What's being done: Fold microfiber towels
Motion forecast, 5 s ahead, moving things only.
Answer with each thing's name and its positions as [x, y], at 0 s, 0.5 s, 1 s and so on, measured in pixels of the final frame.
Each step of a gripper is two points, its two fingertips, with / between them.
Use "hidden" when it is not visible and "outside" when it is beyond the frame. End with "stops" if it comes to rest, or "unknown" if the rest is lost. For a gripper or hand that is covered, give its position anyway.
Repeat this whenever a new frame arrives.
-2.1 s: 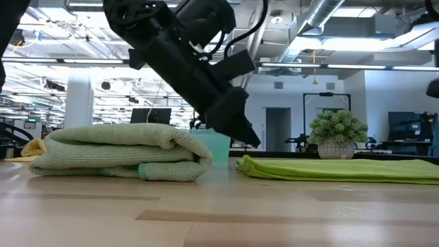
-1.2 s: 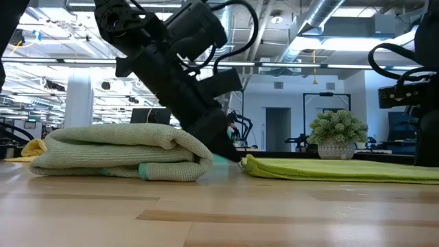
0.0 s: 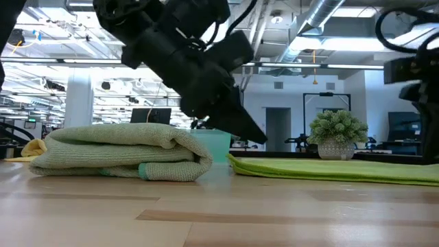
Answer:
lime green microfiber towel: [346, 169] [351, 169] [353, 172] [356, 172] [357, 172] [357, 172] [357, 172] [357, 174] [358, 175] [360, 176] [362, 178]
pale green folded towel: [121, 152] [123, 153] [142, 151] stops
robot's left gripper: [266, 144]/[266, 146] [244, 176]/[243, 181] [255, 142]/[256, 145] [242, 151]/[245, 157] [249, 153]/[252, 158] [248, 154]/[251, 159] [249, 154]/[251, 159] [255, 145]/[258, 150] [267, 143]/[269, 147] [262, 153]/[264, 157] [268, 133]/[271, 135]
robot's right gripper: [428, 156]/[425, 154] [423, 176]/[421, 176] [423, 155]/[421, 155] outside outside outside outside outside outside outside/[429, 171] [354, 143]/[341, 147]

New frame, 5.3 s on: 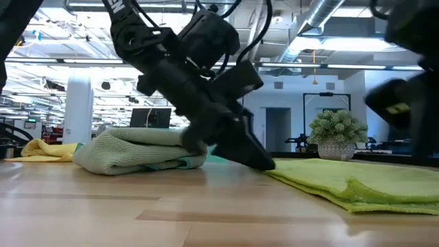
lime green microfiber towel: [364, 178] [348, 175] [333, 172] [321, 169] [324, 170] [342, 150] [352, 149] [361, 141] [362, 128] [344, 139] [325, 144]
robot's left gripper: [274, 169]/[273, 172] [252, 145]/[254, 149] [278, 141]/[274, 147] [279, 141]/[278, 148] [282, 146]/[279, 153] [276, 141]/[278, 144] [293, 162]/[293, 163] [308, 163]/[308, 164] [296, 164]/[296, 164] [238, 157]/[238, 157] [231, 156]/[231, 156]
robot's right gripper: outside/[421, 158] [399, 179]/[381, 174] [429, 154]/[405, 152] [355, 166]/[334, 160] [339, 194]/[328, 188] [369, 124]/[367, 124] [400, 113]/[397, 114] [426, 70]/[424, 72] [365, 58]/[364, 59] [316, 104]/[316, 105] [296, 116]/[295, 117]

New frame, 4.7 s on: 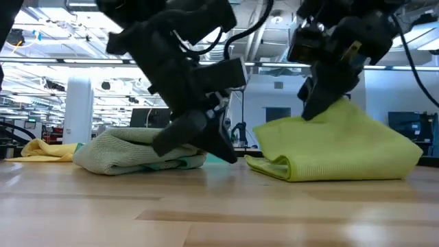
lime green microfiber towel: [335, 145] [318, 143] [316, 149] [326, 142] [342, 125] [331, 148] [323, 152] [322, 158] [324, 162] [326, 165] [327, 165]
robot's left gripper: [236, 161]/[236, 161] [231, 148]/[231, 148] stops
robot's right gripper: [304, 118]/[304, 118] [287, 108]/[287, 108] [290, 131]/[290, 131] [296, 123]/[296, 124] [368, 47]/[368, 48] [303, 121]/[303, 121] [292, 126]/[292, 127] [291, 149]/[291, 149] [290, 153]/[290, 153] [304, 124]/[302, 126] [322, 157]/[322, 157]

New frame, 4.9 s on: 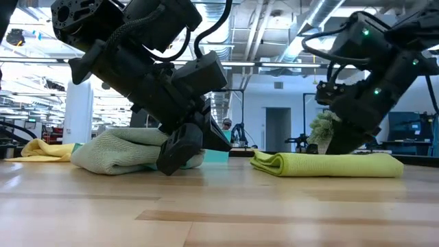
lime green microfiber towel: [327, 165] [327, 165] [324, 164] [320, 164] [318, 165] [317, 165] [317, 165] [319, 165] [313, 166] [313, 166] [316, 167]
robot's left gripper: [229, 150]/[229, 150] [229, 151]/[229, 151] [230, 151]/[230, 151] [230, 151]/[230, 151] [230, 152]/[230, 152] [285, 98]/[285, 98] [273, 168]/[273, 168] [283, 133]/[283, 133] [262, 166]/[262, 166] [276, 169]/[276, 169] [286, 151]/[286, 151]
robot's right gripper: [325, 164]/[325, 164] [299, 150]/[299, 150] [282, 122]/[282, 123] [267, 149]/[266, 149] [336, 138]/[335, 138] [326, 156]/[326, 157] [347, 171]/[346, 171] [337, 137]/[336, 137] [344, 162]/[344, 162] [369, 172]/[369, 172] [363, 125]/[361, 126]

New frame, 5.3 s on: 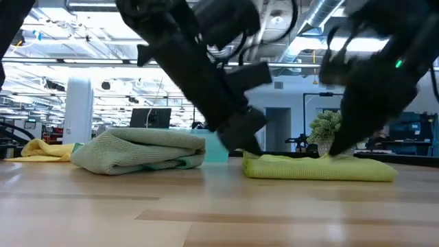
lime green microfiber towel: [318, 167] [304, 167] [306, 162] [319, 155] [333, 148] [340, 144] [338, 145] [330, 149] [322, 154] [321, 155] [319, 156]
robot's left gripper: [257, 159]/[257, 159] [251, 146]/[251, 146] [239, 165]/[239, 165] [232, 167]/[232, 167] [238, 164]/[238, 164] [253, 181]/[253, 181] [255, 182]/[255, 182] [219, 168]/[219, 168] [223, 156]/[223, 156] [255, 134]/[255, 134] [265, 159]/[265, 159]
robot's right gripper: [332, 158]/[332, 158] [338, 136]/[338, 136] [293, 145]/[285, 147] [281, 180]/[275, 176] [328, 129]/[323, 131] [367, 126]/[361, 128] [293, 128]/[292, 130] [300, 140]/[298, 142] [293, 147]/[292, 148] [288, 149]/[286, 150] [294, 126]/[291, 129]

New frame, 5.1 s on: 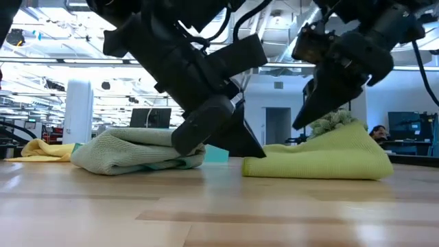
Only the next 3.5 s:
lime green microfiber towel: [318, 156] [317, 157] [313, 163] stops
robot's left gripper: [263, 160]/[263, 160] [274, 138]/[274, 138] [249, 156]/[249, 156] [260, 149]/[260, 149] [253, 166]/[253, 166] [261, 151]/[261, 151] [249, 144]/[249, 144] [239, 148]/[239, 148]
robot's right gripper: [299, 124]/[296, 127] [327, 116]/[325, 118] [332, 162]/[332, 162] [337, 140]/[336, 142] [350, 159]/[348, 159] [358, 135]/[352, 138] [375, 157]/[366, 159] [317, 142]/[312, 151]

